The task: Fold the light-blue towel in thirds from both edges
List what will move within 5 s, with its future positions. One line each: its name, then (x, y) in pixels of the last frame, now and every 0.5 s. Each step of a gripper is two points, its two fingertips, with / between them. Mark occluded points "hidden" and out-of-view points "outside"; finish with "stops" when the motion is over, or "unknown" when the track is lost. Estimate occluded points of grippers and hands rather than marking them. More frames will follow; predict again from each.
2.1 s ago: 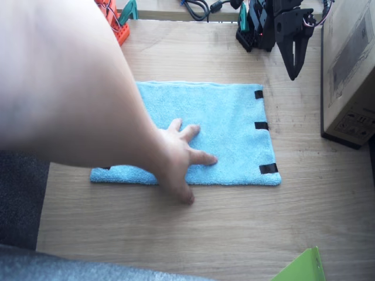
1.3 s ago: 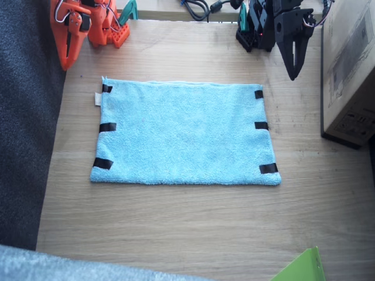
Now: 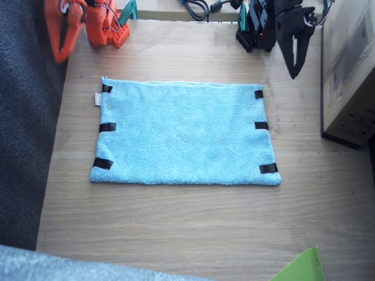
left gripper: (57, 63)/(61, 62) (67, 87)/(75, 85) (82, 100)/(93, 97) (94, 105)/(107, 100) (99, 108)/(111, 103) (97, 107)/(109, 102) (96, 108)/(110, 103) (97, 109)/(110, 103) (98, 110)/(111, 105) stops
right gripper: (292, 79)/(295, 78) (287, 92)/(290, 91) (283, 99)/(292, 99) (277, 100)/(290, 101) (269, 101)/(283, 104) (259, 105)/(273, 109) (261, 109)/(276, 113) (260, 110)/(275, 114) (258, 109)/(272, 113) (257, 107)/(270, 110) (256, 105)/(265, 108)

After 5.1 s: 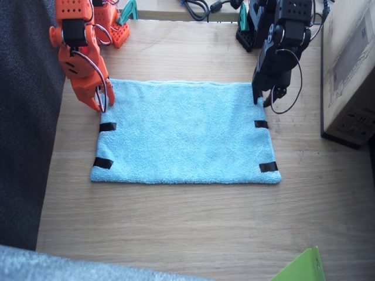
light-blue towel: (185, 133) (184, 133) (185, 133) (186, 132) (200, 133) (202, 133) (203, 133) (204, 132) (200, 132) (194, 132) (184, 132)
left gripper: (99, 112)/(111, 106) (103, 109)/(108, 106) (108, 100)/(113, 96) (114, 91)/(118, 87) (146, 93)/(149, 88) (145, 96)/(150, 90) (143, 99)/(151, 91) (132, 99)/(141, 91) (126, 99)/(135, 92) stops
right gripper: (255, 105)/(264, 107) (255, 105)/(260, 104) (255, 105)/(260, 104) (255, 105)/(260, 104) (255, 105)/(260, 104) (255, 105)/(260, 104) (255, 104)/(260, 104) (254, 98)/(258, 97) (240, 87)/(244, 88) (224, 77)/(228, 80) (202, 90)/(205, 93)

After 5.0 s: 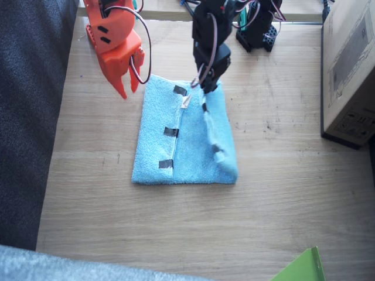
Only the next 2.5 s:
left gripper: (125, 100)/(134, 93) (127, 102)/(135, 95) (124, 101)/(131, 96) (115, 100)/(118, 97) (88, 88)/(90, 87) (75, 78)/(78, 77)
right gripper: (202, 90)/(205, 93) (191, 92)/(196, 101) (211, 81)/(217, 91) (256, 57)/(259, 59) (294, 88)/(296, 87) (290, 83)/(293, 82)

